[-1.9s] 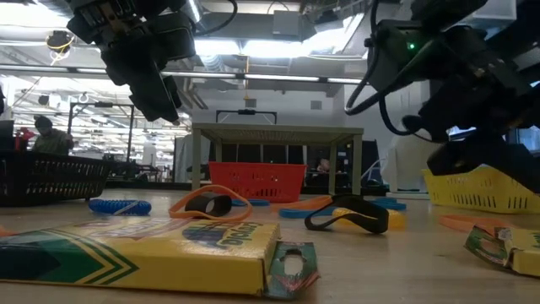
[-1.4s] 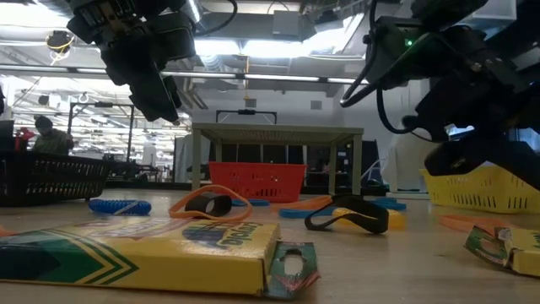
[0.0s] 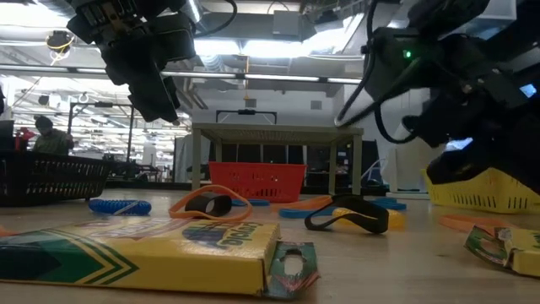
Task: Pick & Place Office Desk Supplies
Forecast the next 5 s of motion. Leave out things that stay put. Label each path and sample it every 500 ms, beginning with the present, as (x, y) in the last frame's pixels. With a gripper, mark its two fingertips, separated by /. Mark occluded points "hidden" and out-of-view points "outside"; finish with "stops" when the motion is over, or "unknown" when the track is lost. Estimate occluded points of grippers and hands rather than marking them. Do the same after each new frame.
green and yellow carton: hidden (533, 167) (490, 129) (425, 77) (370, 42) (338, 21) (333, 13) hidden hidden hidden (148, 41)
orange rubber band: (478, 225) (478, 225) (465, 220) (453, 215) stops
robot's left gripper: (173, 118)/(166, 104) (173, 118)/(166, 104) (191, 105)/(186, 89) (235, 73)/(233, 54) (279, 44)/(275, 14) (314, 32)/(310, 0) (312, 27)/outside outside outside outside (162, 45)/(165, 35)
robot's right gripper: outside outside (489, 84)/(489, 84) (396, 11)/(396, 11) outside outside outside outside outside outside outside

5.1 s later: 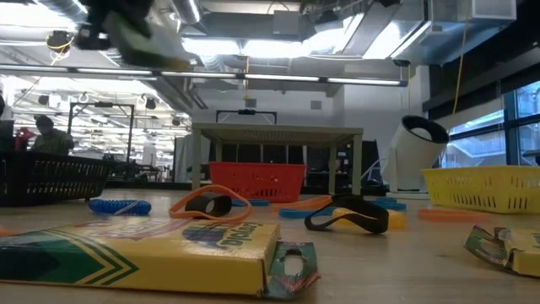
green and yellow carton: (148, 41) (102, 81) (56, 122) (46, 135) (46, 141) (46, 144) (46, 144) (45, 145) (38, 151) hidden hidden
robot's left gripper: (140, 48)/(145, 39) (57, 78)/(66, 72) (34, 126)/(44, 122) (48, 156)/(58, 150) (25, 159)/(55, 141) (66, 98)/(86, 76) (88, 107)/(100, 87) (56, 124)/(64, 113) (36, 133)/(43, 127) (35, 136)/(41, 133) (78, 118)/(82, 114)

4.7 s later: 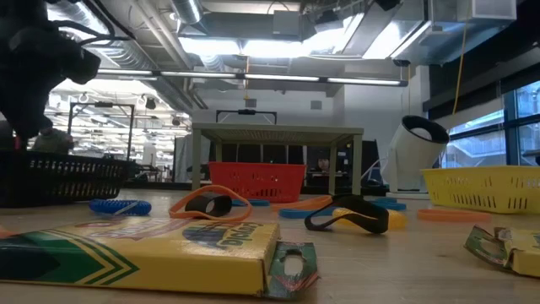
orange rubber band: (211, 203) (211, 203) (211, 203) (211, 203) (212, 206) (214, 208) (215, 210) (214, 211) (214, 210) (222, 195) (218, 194)
black rubber band: (208, 206) (208, 206) (208, 206) (208, 206) (211, 206) (214, 207) (216, 208) (215, 209) (220, 208) (234, 193) (223, 194)
robot's left gripper: (27, 138)/(32, 136) (118, 90)/(120, 83) (193, 130)/(200, 116) (228, 147)/(240, 128) (206, 182)/(219, 167) (211, 189)/(225, 173) (219, 204)/(233, 186) (215, 204)/(230, 186) (222, 207)/(222, 206) (238, 180)/(238, 179) (222, 184)/(222, 184)

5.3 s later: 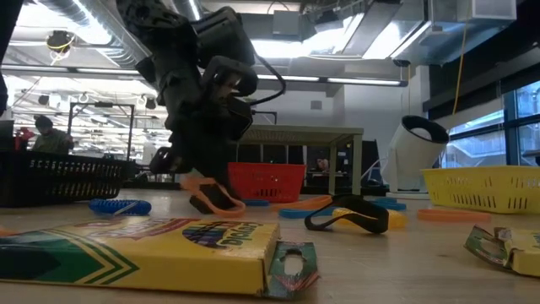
orange rubber band: (214, 197) (205, 200) (206, 201) (197, 204) (197, 203) (214, 176) (232, 149) (239, 155) (242, 156) hidden hidden
grey-green plastic shelf: (278, 159) (278, 159) (278, 159) (278, 159) (278, 159) (278, 159) (278, 159) (284, 159) (289, 159) stops
robot's left gripper: (222, 183)/(222, 183) (200, 187)/(209, 171) (187, 195)/(190, 183) (172, 207)/(173, 201) (170, 207)/(169, 205) (166, 170)/(166, 170) (216, 132)/(216, 132) (229, 151)/(229, 151) (233, 149)/(234, 148) (238, 136)/(247, 124) (229, 102)/(234, 91)

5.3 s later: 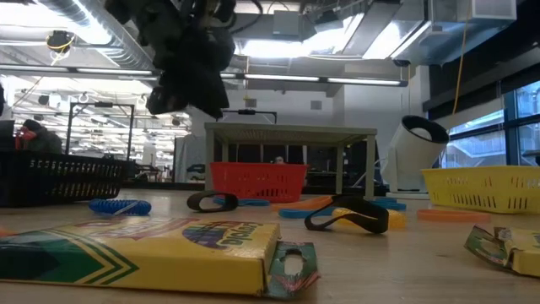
black rubber band: (213, 202) (213, 202) (213, 202) (212, 202) (211, 202) (211, 202) (210, 203) (216, 203) (215, 197) (239, 132) hidden
grey-green plastic shelf: (290, 159) (290, 159) (290, 159) (290, 159) (290, 159) (290, 159) (290, 159) (290, 159) (290, 159) (290, 159) (279, 155)
robot's left gripper: (220, 115)/(225, 107) (229, 149)/(235, 144) (204, 184)/(221, 172) (205, 174)/(222, 166) (223, 187)/(238, 181) (206, 190)/(219, 186) (192, 212)/(203, 212) (210, 211)/(217, 208) (217, 198)/(218, 198) (242, 136)/(242, 136) (245, 159)/(246, 159)

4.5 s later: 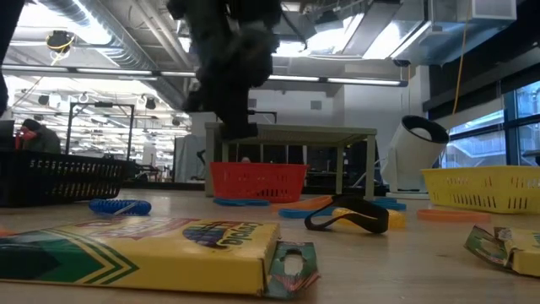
black rubber band: (239, 132) hidden hidden hidden hidden hidden (264, 156) hidden hidden hidden hidden
grey-green plastic shelf: (290, 159) (279, 155) (278, 156) (280, 156) (282, 156) (282, 157) (289, 152) (291, 156) stops
robot's left gripper: (242, 136)/(242, 136) (245, 159)/(246, 159) (249, 168)/(249, 168) (248, 168)/(249, 168) (247, 169)/(250, 168) (244, 170)/(254, 167) (263, 155)/(273, 150) (256, 161)/(265, 156) (264, 164)/(271, 156) (274, 145)/(281, 134) (282, 104)/(286, 88)

